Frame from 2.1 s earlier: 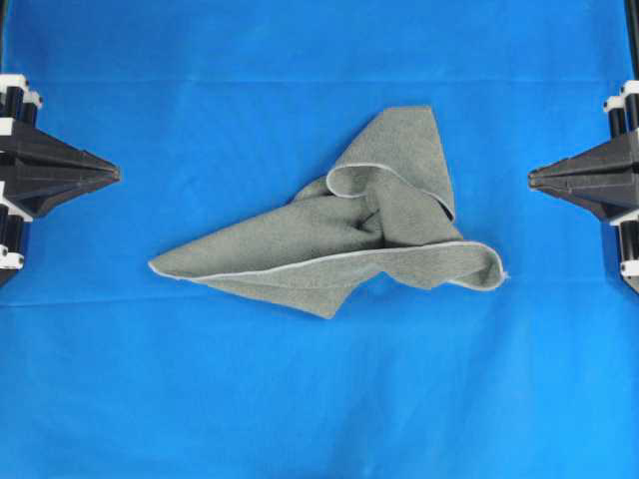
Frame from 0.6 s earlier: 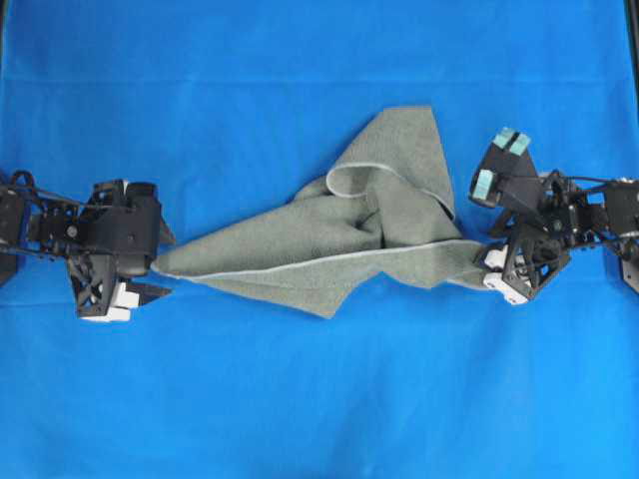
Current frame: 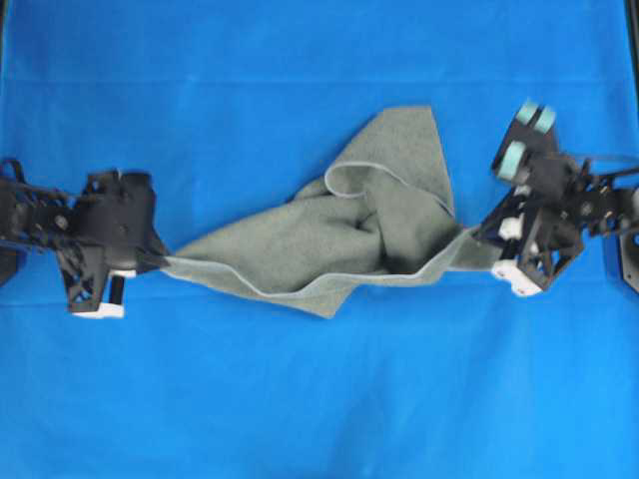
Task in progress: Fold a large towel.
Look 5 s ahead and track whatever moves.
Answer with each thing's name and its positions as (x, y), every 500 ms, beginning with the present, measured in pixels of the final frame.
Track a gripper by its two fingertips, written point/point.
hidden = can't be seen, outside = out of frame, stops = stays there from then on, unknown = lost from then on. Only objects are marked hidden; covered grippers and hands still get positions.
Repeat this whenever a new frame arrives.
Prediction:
large grey towel: (354, 230) (311, 208) (315, 103) (313, 81) (314, 232) (339, 238) (364, 218) (354, 153) (357, 196) (357, 214) (360, 220)
robot's left gripper: (173, 261)/(172, 269) (102, 165)/(101, 176) outside outside outside outside (107, 65)/(111, 70) (112, 10)/(118, 14) (164, 159)/(167, 166) (180, 273)/(181, 281) (184, 286)/(186, 312)
robot's right gripper: (471, 245)/(478, 230) (497, 211)/(497, 185) outside outside outside outside (593, 43)/(614, 20) outside (529, 107)/(543, 91) (519, 242)/(527, 227) (508, 281)/(525, 245)

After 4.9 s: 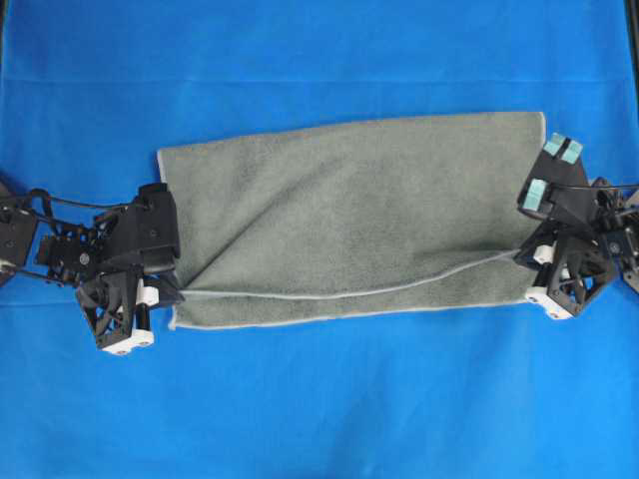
large grey towel: (359, 221) (360, 220) (360, 219) (360, 219) (360, 219) (342, 210) (354, 200) (366, 190) (424, 193) (515, 208) (434, 209)
robot's left gripper: (184, 293)/(185, 303) (177, 263)/(175, 321) (179, 121)/(194, 172) (181, 142)/(196, 186) (185, 168)/(188, 176) (155, 157)/(158, 166) (140, 180)/(141, 191) (250, 333)/(246, 346) (453, 422)/(451, 438) (573, 461)/(572, 476) (356, 414)/(357, 425)
robot's right gripper: (514, 269)/(523, 251) (513, 266)/(537, 210) (511, 117)/(556, 76) (507, 138)/(545, 100) (510, 141)/(522, 128) (518, 125)/(531, 110) (517, 116)/(530, 97) outside outside outside outside

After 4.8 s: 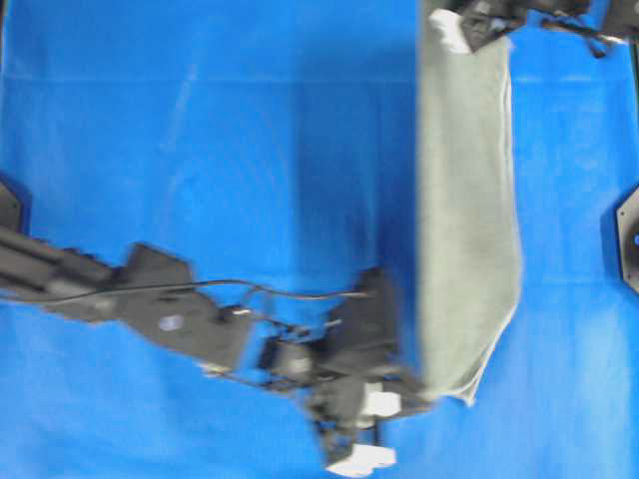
large grey towel: (467, 204) (381, 218) (372, 219) (365, 219) (358, 220) (351, 221) (350, 219) (353, 210) (364, 187) (360, 246) (358, 262)
robot's left gripper: (433, 422)/(434, 434) (305, 407)/(306, 417) (297, 378)/(300, 437) (257, 342)/(245, 414) (244, 149)/(244, 220) (263, 26)/(291, 72) (285, 38)/(306, 65) (295, 41)/(300, 48) (289, 12)/(294, 19) (268, 208)/(269, 219) (259, 302)/(258, 312)
robot's right gripper: outside (335, 3)/outside (328, 25)/outside (389, 58)/outside (479, 91)/(510, 26) (455, 70)/(493, 27) (434, 80)/(466, 44) (447, 60)/(459, 47) (461, 4)/outside (467, 178)/(474, 156) (441, 291)/(444, 271)

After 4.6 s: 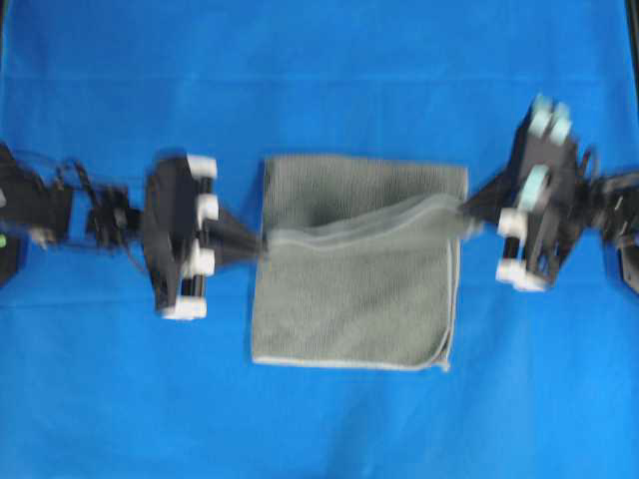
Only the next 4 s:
robot's left gripper: (265, 249)/(264, 259) (263, 307)/(261, 317) (264, 321)/(253, 366) (236, 354)/(212, 410) (118, 213)/(97, 281) (61, 156)/(55, 214) (78, 173)/(73, 225) stops
robot's right gripper: (463, 217)/(468, 196) (437, 298)/(440, 277) (417, 368)/(419, 307) (463, 389)/(458, 314) (578, 259)/(574, 170) (593, 203)/(599, 135) (559, 214)/(572, 155) (559, 212)/(572, 155) (560, 208)/(574, 151)

